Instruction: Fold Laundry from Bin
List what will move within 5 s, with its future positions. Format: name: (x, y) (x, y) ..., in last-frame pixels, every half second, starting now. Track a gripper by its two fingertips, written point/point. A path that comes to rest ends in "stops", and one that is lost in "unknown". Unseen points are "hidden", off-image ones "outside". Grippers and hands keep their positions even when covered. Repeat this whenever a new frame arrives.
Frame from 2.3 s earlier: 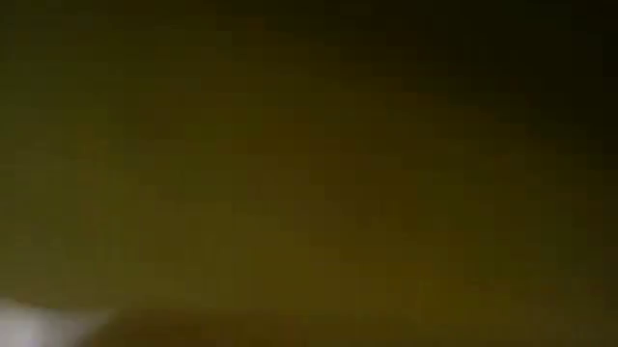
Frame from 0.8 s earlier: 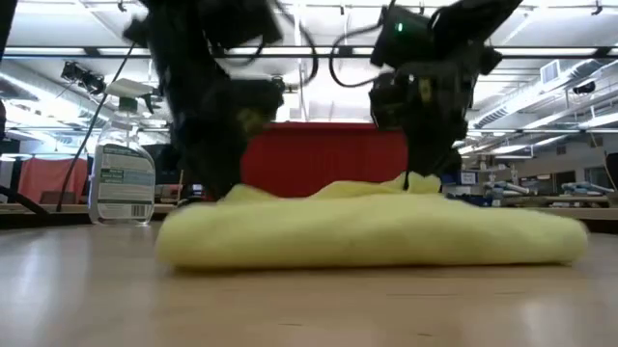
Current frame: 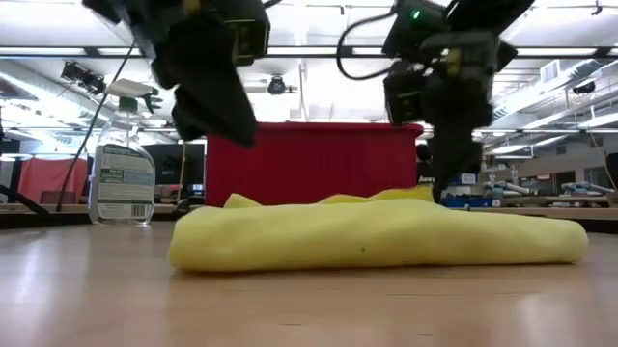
yellow cloth: (372, 234) (367, 234) (365, 234) (365, 234) (365, 234) (365, 236) (351, 240) (324, 172) (365, 194) (382, 209) (388, 215)
robot's left gripper: (253, 148)/(255, 132) (246, 234)/(251, 229) (237, 222)/(243, 218) (215, 171)/(216, 157) (223, 98)/(196, 45) (238, 226)/(231, 222) (156, 274)/(151, 272) outside (224, 101)/(224, 101) (240, 167)/(240, 167) (248, 186)/(252, 186)
robot's right gripper: (434, 165)/(438, 184) (412, 201)/(418, 213) (389, 199)/(397, 209) (412, 169)/(413, 183) (515, 136)/(488, 147) (533, 225)/(473, 217) (561, 243)/(552, 244) outside (533, 120)/(531, 123) (474, 163)/(474, 165) (452, 195)/(454, 205)

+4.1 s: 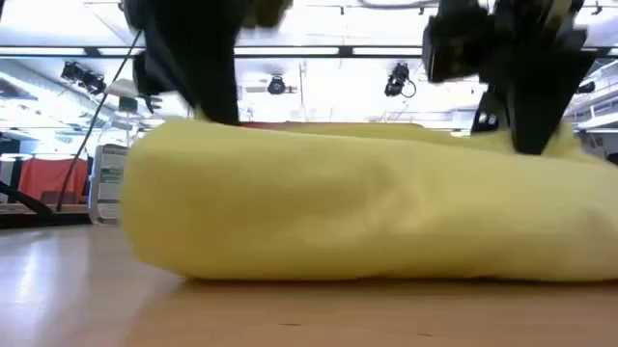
yellow cloth: (377, 204) (383, 210) (389, 216) (396, 222) (396, 222) (372, 225) (352, 224) (352, 224) (352, 224) (354, 223) (359, 215)
robot's left gripper: (228, 138)/(228, 138) (237, 171)/(237, 171) (246, 173)/(254, 171) (297, 164)/(310, 153) (258, 242)/(272, 238) (257, 194)/(270, 189) (217, 228)/(227, 231) (233, 161)/(242, 156) (255, 141)/(251, 120) (269, 250)/(271, 252) (227, 264)/(225, 265)
robot's right gripper: (529, 150)/(528, 152) (457, 166)/(457, 168) (434, 180)/(438, 194) (415, 122)/(420, 147) (387, 209)/(389, 212) (369, 169)/(369, 171) (388, 209)/(388, 209) (385, 166)/(385, 167) (520, 174)/(499, 178) (518, 234)/(470, 220) (541, 252)/(538, 252)

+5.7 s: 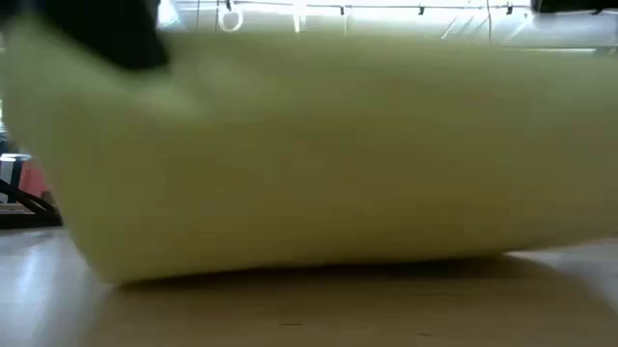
yellow cloth: (328, 149) (304, 145) (275, 164) (263, 170) (235, 183) (204, 196) (179, 207) (175, 207) (169, 211) (170, 214) (185, 222)
robot's left gripper: (151, 96)/(150, 92) (203, 26)/(204, 24) (204, 80)/(206, 79) (205, 92)/(206, 92) (162, 143)/(164, 142) (138, 184)/(141, 183) (108, 190)/(114, 189) (104, 163)/(131, 159) (147, 154)/(173, 146) (114, 234)/(144, 231) (153, 245)/(183, 226)
robot's right gripper: outside (448, 72)/(448, 72) (365, 98)/(365, 99) (343, 99)/(343, 99) (307, 122)/(307, 122) (249, 171)/(249, 172) (240, 148)/(249, 161) (216, 153)/(224, 167) (202, 182)/(209, 195) (226, 180)/(234, 193) (297, 216)/(301, 230)

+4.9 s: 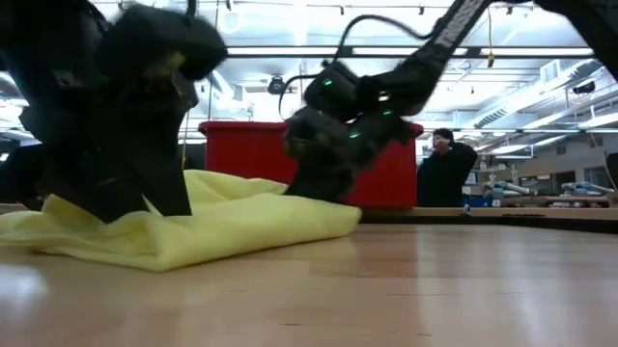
yellow cloth: (181, 223) (203, 221) (224, 219) (229, 219) (233, 219) (246, 219) (248, 221) (238, 221) (251, 218) (314, 219) (338, 221)
robot's left gripper: (147, 248)/(177, 231) (205, 142)/(231, 117) (171, 139)/(192, 120) (89, 129)/(92, 117) (142, 115)/(143, 98) (148, 200)/(153, 194) (138, 243)/(148, 237) (131, 228)/(141, 220) (136, 205)/(145, 195) (137, 168)/(143, 153) (170, 115)/(174, 96)
robot's right gripper: (280, 225)/(285, 237) (333, 128)/(332, 147) (301, 100)/(303, 116) (205, 101)/(216, 114) (245, 142)/(256, 149) (290, 176)/(300, 181) (273, 164)/(280, 171) (289, 143)/(295, 150) (350, 223)/(357, 228) (412, 231)/(419, 236) (460, 172)/(467, 180)

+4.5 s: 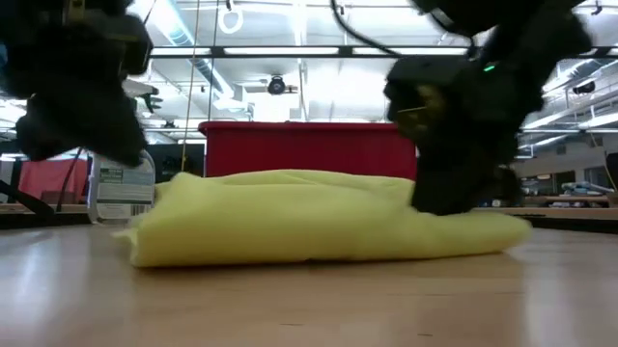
yellow cloth: (314, 219) (338, 221) (362, 224) (386, 227) (386, 227) (351, 226) (343, 226) (336, 228) (317, 233) (319, 231) (323, 232)
robot's left gripper: (137, 168)/(143, 153) (170, 115)/(174, 96) (185, 104)/(190, 84) (258, 127)/(265, 103) (235, 225)/(246, 209) (219, 236)/(230, 220) (244, 74)/(246, 49) (261, 102)/(263, 85) (249, 92)/(246, 71) (244, 50)/(237, 22) (234, 13)/outside
robot's right gripper: (412, 231)/(419, 236) (460, 172)/(467, 180) (412, 115)/(417, 124) (396, 160)/(401, 164) (445, 172)/(447, 176) (388, 202)/(389, 203) (337, 116)/(338, 117) (303, 155)/(303, 155) (279, 163)/(279, 163) (277, 179)/(277, 179) (285, 205)/(285, 205)

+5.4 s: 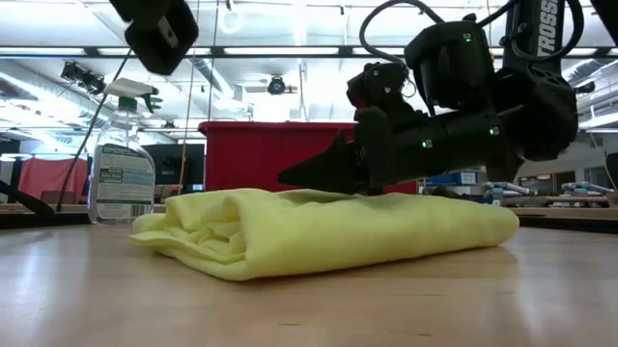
yellow cloth: (323, 230) (323, 230) (323, 230) (331, 230) (384, 229) (475, 229) (492, 229) (514, 228) (536, 227) (541, 228) (570, 229)
robot's left gripper: outside outside (254, 34)/(256, 11) (267, 40)/(267, 32) (282, 109)/(286, 102) (266, 113)/(267, 110) (224, 126)/(225, 123) (190, 132)/(191, 128) (182, 143)/(184, 140) (188, 142)/(189, 139) (106, 151)/(107, 147)
robot's right gripper: (278, 173)/(278, 173) (286, 183)/(286, 183) (322, 118)/(322, 118) (406, 190)/(406, 190) (476, 239)/(476, 239) (594, 206)/(594, 206) (463, 145)/(463, 146) (432, 236)/(432, 236) (490, 157)/(490, 158) (467, 216)/(467, 216) (538, 224)/(538, 223)

